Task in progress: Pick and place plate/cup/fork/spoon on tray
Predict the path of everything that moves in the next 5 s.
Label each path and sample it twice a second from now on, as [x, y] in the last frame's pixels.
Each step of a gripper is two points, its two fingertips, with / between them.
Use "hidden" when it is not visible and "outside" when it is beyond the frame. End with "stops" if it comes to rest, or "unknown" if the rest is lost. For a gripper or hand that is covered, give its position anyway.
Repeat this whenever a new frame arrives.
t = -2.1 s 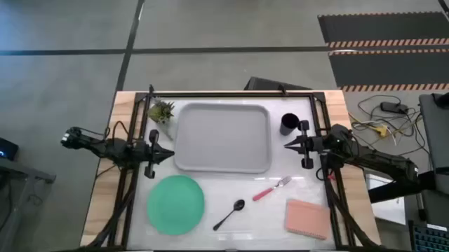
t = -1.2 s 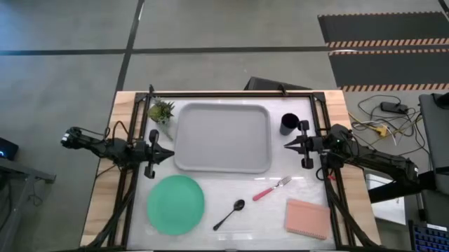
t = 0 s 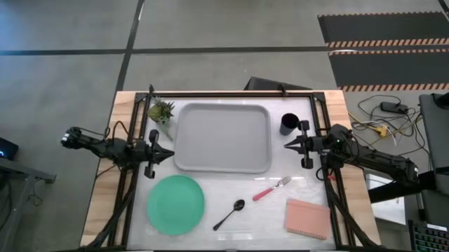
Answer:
robot's left gripper: [175, 155]/[175, 155] [161, 142]/[161, 142] [144, 132]/[144, 132] [146, 134]/[146, 134] [183, 141]/[183, 141] [181, 175]/[181, 175] [167, 177]/[167, 177] [164, 172]/[168, 178] [166, 173]/[170, 180] [168, 173]/[171, 179] [170, 176]/[171, 177]
robot's right gripper: [282, 148]/[282, 148] [282, 146]/[282, 146] [282, 143]/[282, 143] [284, 130]/[284, 130] [286, 124]/[286, 124] stops

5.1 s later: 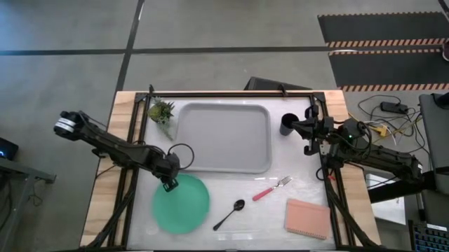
green plate: [180, 204] [187, 195] [197, 172] [200, 159] [203, 146] [205, 139] [207, 135] stops
robot's left gripper: [171, 177]/[171, 177] [175, 174]/[175, 174] [180, 149]/[180, 149] [181, 136]/[181, 136] [182, 127]/[182, 127] [182, 121]/[182, 121] [184, 122]/[184, 122] [185, 123]/[185, 123] [183, 123]/[186, 123] [192, 124]/[196, 127] [204, 131]/[205, 137]
robot's right gripper: [285, 125]/[285, 125] [284, 125]/[284, 125] [284, 125]/[284, 125] [285, 125]/[285, 125] [285, 125]/[285, 125] [284, 125]/[284, 125] [284, 125]/[284, 125] [284, 125]/[284, 125] [284, 125]/[284, 125] [284, 131]/[284, 131] [278, 137]/[278, 137]

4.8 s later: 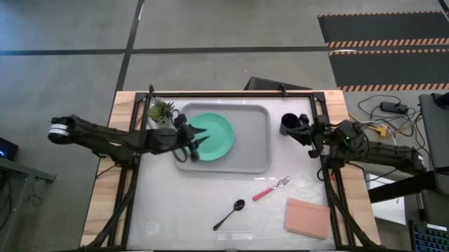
fork with pink handle: [272, 188] [272, 188] [272, 188] [272, 188] [272, 188] [272, 188] [272, 188] [272, 190] [272, 196] [271, 203] [251, 169]
robot's left gripper: [207, 131]/[209, 136] [197, 126]/[199, 132] [194, 124]/[196, 130] [188, 119]/[190, 124] [183, 116]/[185, 121] [179, 111]/[182, 116] stops
robot's right gripper: [281, 133]/[281, 133] [274, 142]/[274, 142] [253, 160]/[253, 159] [248, 193]/[248, 193] [272, 200]/[272, 200] [270, 191]/[271, 191] [267, 191]/[275, 194] [267, 191]/[275, 193] [273, 196]/[274, 196] [269, 202]/[269, 202] [247, 169]/[248, 169]

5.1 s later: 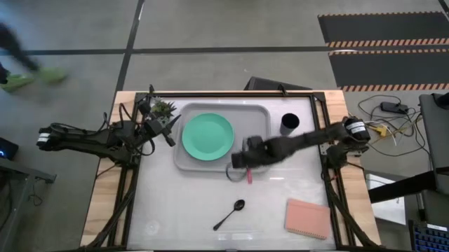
fork with pink handle: [247, 162] [248, 144] [251, 140] [255, 141] stops
robot's right gripper: [246, 160]/[247, 160] [247, 133]/[248, 133] [249, 140]/[249, 140] [254, 140]/[254, 140] [255, 140]/[256, 140] [255, 140]/[256, 140] [253, 139]/[257, 138] [247, 142]/[247, 141] [253, 147]/[253, 147] stops

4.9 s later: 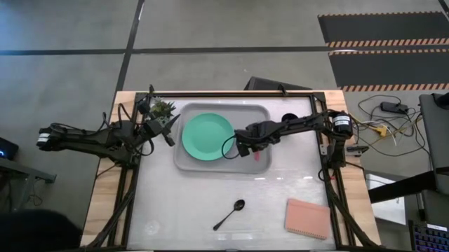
robot's left gripper: [176, 108]/[179, 113] [176, 108]/[179, 113] [176, 108]/[179, 113] [176, 108]/[179, 113] [176, 108]/[179, 113] [177, 110]/[180, 115] [194, 146]/[194, 152] [206, 156]/[205, 162] [215, 167]/[214, 172] [230, 180]/[228, 185] [238, 186]/[237, 191]
robot's right gripper: [254, 146]/[254, 146] [250, 151]/[250, 151] [252, 155]/[252, 155] [252, 154]/[252, 154] [235, 162]/[235, 162] [241, 187]/[241, 187] [247, 178]/[247, 178] [247, 167]/[247, 167] [261, 155]/[261, 155] [259, 150]/[259, 150] [261, 147]/[261, 147]

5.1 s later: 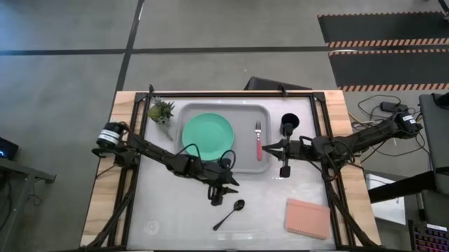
black spoon: [230, 214] [230, 214] [230, 214] [230, 214] [230, 214] [230, 214] [231, 212] [235, 189] [243, 155] [246, 142] [245, 137]
robot's left gripper: [238, 187]/[237, 192] [241, 195]/[240, 200] [241, 195]/[239, 200] [242, 194]/[240, 204] [244, 195]/[241, 205] [243, 199]/[241, 206] [242, 203]/[242, 203] [245, 184]/[245, 184] [245, 129]/[245, 129] [247, 126]/[247, 126] [245, 121]/[245, 121]
robot's right gripper: [262, 147]/[262, 147] [263, 147]/[263, 147] [263, 147]/[263, 147] [263, 147]/[263, 147] [263, 148]/[263, 148] [263, 148]/[263, 148] [263, 148]/[263, 148] [264, 150]/[264, 150] [270, 157]/[270, 157] stops

